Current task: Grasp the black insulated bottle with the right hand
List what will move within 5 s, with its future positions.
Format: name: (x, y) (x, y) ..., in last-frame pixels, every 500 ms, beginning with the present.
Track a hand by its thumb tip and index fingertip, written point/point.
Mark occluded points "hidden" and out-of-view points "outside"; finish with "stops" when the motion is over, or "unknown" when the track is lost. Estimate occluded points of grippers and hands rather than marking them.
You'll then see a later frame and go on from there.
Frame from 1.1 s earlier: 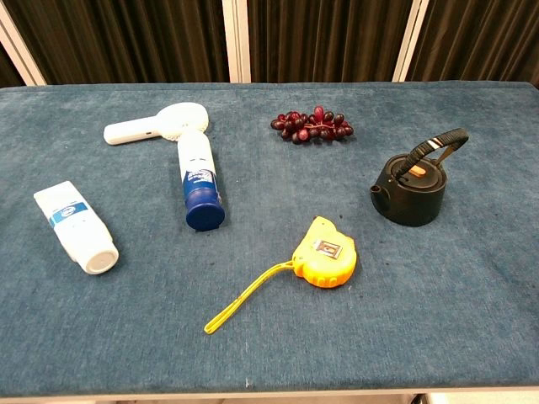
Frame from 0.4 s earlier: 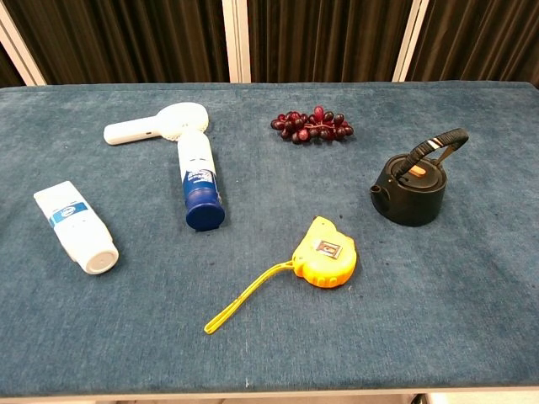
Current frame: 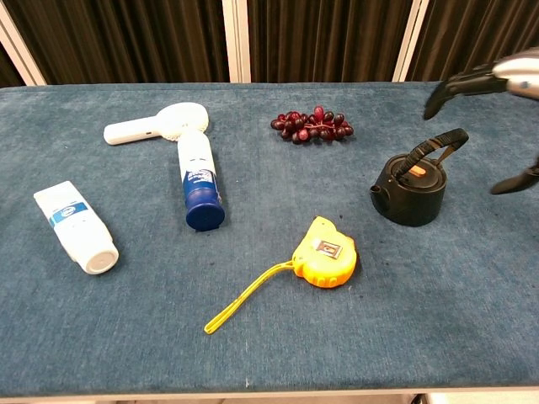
black teapot with arched handle: (414, 183) (414, 184) (414, 184) (415, 185) (417, 187) (422, 188) (438, 192) (448, 165) (459, 155) (453, 155) (439, 146)
right robot hand: (491, 191)/(425, 118) (464, 187)/(432, 147) (456, 189)/(428, 151) (461, 207)/(450, 174) (466, 221)/(466, 189) (465, 222)/(486, 182) (457, 206)/(492, 160) (434, 154)/(500, 119) (440, 123)/(511, 100) (433, 114)/(502, 103) (410, 123)/(478, 107)

